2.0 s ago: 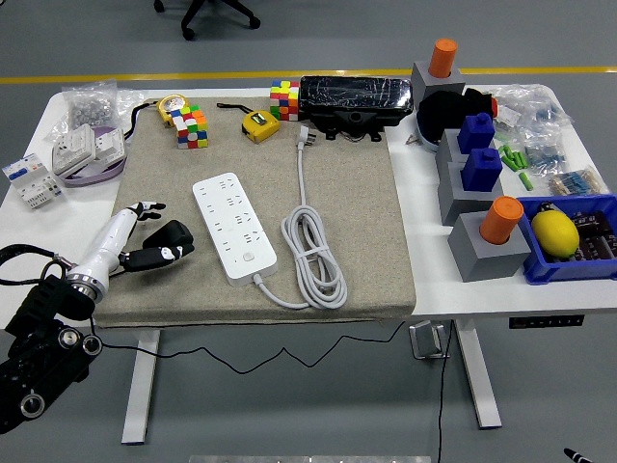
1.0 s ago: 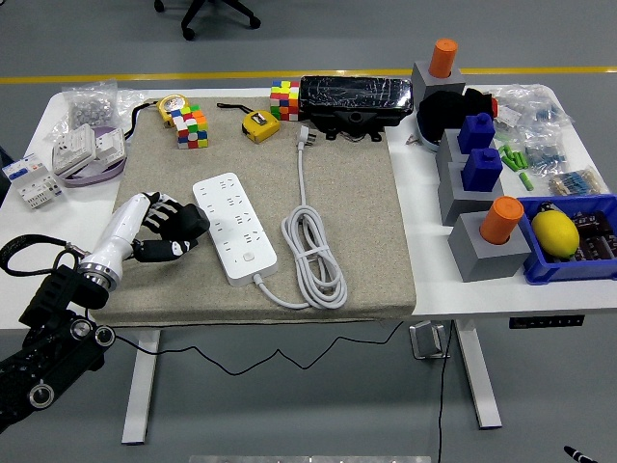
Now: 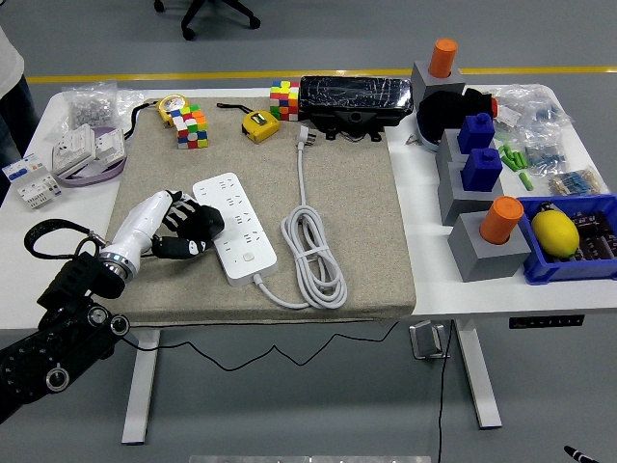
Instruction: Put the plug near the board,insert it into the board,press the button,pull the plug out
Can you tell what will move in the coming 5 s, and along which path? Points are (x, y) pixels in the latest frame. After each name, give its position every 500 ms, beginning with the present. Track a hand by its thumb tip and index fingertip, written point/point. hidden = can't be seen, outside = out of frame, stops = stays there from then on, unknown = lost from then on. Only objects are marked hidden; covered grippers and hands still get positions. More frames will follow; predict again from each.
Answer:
left robot hand: (211, 244)/(200, 209) (208, 245)/(197, 209) (213, 247)/(204, 209) (219, 237)/(202, 191) (224, 233)/(202, 189) (233, 247)/(216, 212) (243, 238)/(229, 206) (255, 236)/(241, 206) (259, 228)/(246, 196) (276, 258)/(265, 226) (273, 291)/(261, 251)
human hand on the right: outside outside outside outside outside outside (195, 158)/(223, 172) (195, 165)/(225, 180) stops

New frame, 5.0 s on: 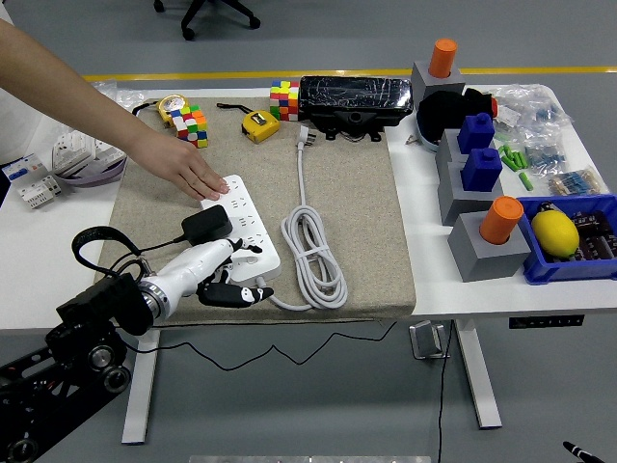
left robot hand: (273, 291)/(261, 251) (268, 297)/(256, 260) (271, 286)/(259, 250) (276, 273)/(264, 237) (270, 274)/(257, 243) (264, 285)/(252, 255) (266, 291)/(252, 259) (266, 243)/(251, 209) (239, 214)/(219, 180) (226, 227)/(208, 189) (222, 233)/(211, 199)

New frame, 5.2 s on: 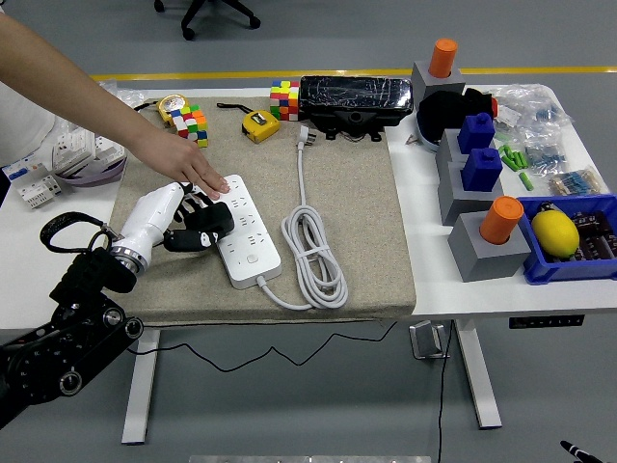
black power adapter plug: (209, 223) (196, 214) (172, 236) (166, 242) stops
left robot hand: (220, 235)/(212, 204) (208, 227)/(198, 194) (185, 248)/(174, 214) (180, 240)/(164, 198) (162, 177)/(133, 143) (113, 145)/(97, 132) (101, 138)/(87, 127) (95, 132)/(82, 122) (97, 133)/(84, 123) stops
human hand on the right: (198, 166)/(228, 184) (198, 166)/(228, 184) (198, 164)/(228, 184) (200, 162)/(228, 184) outside (97, 19)/(109, 19) outside outside outside outside outside

